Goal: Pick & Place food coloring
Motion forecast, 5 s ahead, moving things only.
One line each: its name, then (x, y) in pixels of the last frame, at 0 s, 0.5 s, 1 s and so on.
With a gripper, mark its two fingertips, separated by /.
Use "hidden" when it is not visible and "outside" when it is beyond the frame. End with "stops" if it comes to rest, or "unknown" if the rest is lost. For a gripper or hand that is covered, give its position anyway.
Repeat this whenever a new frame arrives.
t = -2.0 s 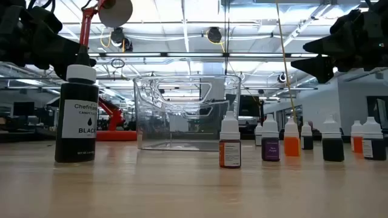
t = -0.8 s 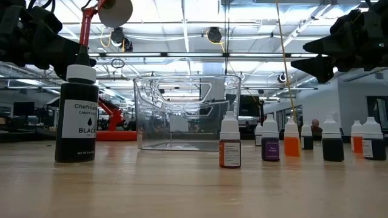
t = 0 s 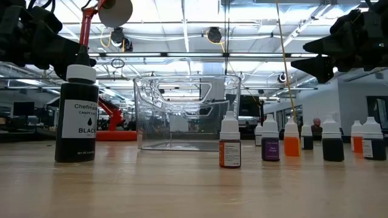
robot's right gripper: (301, 55)/(292, 69) (301, 55)/(292, 69) (301, 55)/(292, 69) (298, 29)/(290, 47) (294, 44)/(290, 63) (293, 41)/(300, 55) (292, 78)/(301, 75) (299, 114)/(308, 110) (302, 127)/(311, 123) stops

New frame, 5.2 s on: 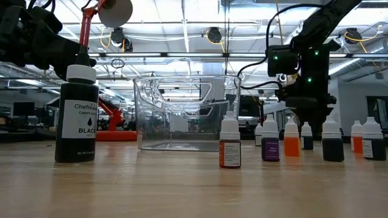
orange food coloring bottle: hidden hidden hidden hidden hidden hidden hidden hidden hidden (236, 54) (196, 41)
robot's right gripper: (306, 131)/(314, 127) (302, 130)/(309, 127) (303, 130)/(310, 128) (302, 128)/(309, 125) (302, 127)/(309, 125) (302, 127)/(306, 125) (304, 127)/(308, 126) (306, 127)/(308, 126) (292, 116)/(293, 116) (231, 33)/(232, 34) (196, 38)/(197, 39)

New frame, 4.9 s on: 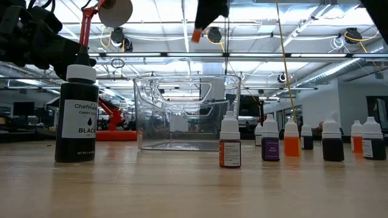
orange food coloring bottle: (198, 31) (189, 99) (178, 126) (175, 133) (162, 133) (166, 133) (171, 133) stops
clear plastic bin: (187, 113) (187, 113) (187, 113) (187, 113) (169, 112) (170, 112) (175, 112) stops
robot's right gripper: (197, 30)/(198, 32) (192, 97)/(193, 97) (182, 124)/(183, 123) (178, 134)/(179, 134) (168, 133)/(168, 133) (176, 135)/(177, 135) (185, 138)/(186, 138) (179, 136)/(181, 136) (175, 109)/(179, 110) (221, 67)/(224, 70) (260, 88)/(264, 89)

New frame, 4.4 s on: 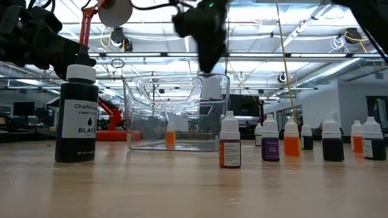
robot's right gripper: (204, 73)/(208, 76) (263, 81)/(266, 81) (259, 112)/(265, 112) (255, 121)/(261, 122) (256, 129)/(262, 130) (253, 128)/(259, 128) (256, 121)/(260, 120) (259, 119)/(263, 120) (258, 131)/(262, 129) stops

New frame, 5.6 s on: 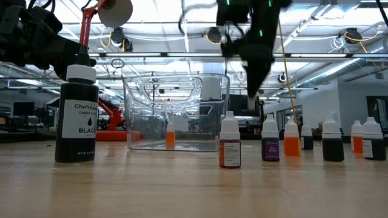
dark bottle with white label: (252, 100) (213, 41) (194, 80) (192, 112) (192, 132) stops
robot's right gripper: (251, 96)/(251, 96) (211, 40)/(212, 41) (196, 78)/(197, 79) (193, 119)/(193, 119) (194, 132)/(195, 132) (194, 133)/(196, 132) (196, 96)/(199, 97) (258, 74)/(260, 75) (293, 98)/(294, 97) (304, 118)/(306, 119) (305, 122)/(307, 123)

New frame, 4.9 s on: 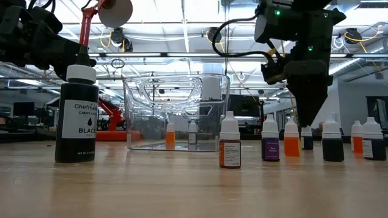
dark food coloring bottle: (307, 136) (307, 136) (307, 136) (307, 136) (294, 110) (222, 37) (194, 67) (201, 102) (197, 111) (195, 117) (202, 131)
robot's right gripper: (304, 121)/(306, 121) (309, 128)/(311, 128) (304, 129)/(306, 129) (307, 130)/(309, 130) (292, 117)/(292, 117) (219, 32)/(220, 33) (197, 66)/(198, 67) (210, 107)/(210, 107) (203, 110)/(204, 110) (197, 119)/(197, 119) (205, 132)/(205, 132)

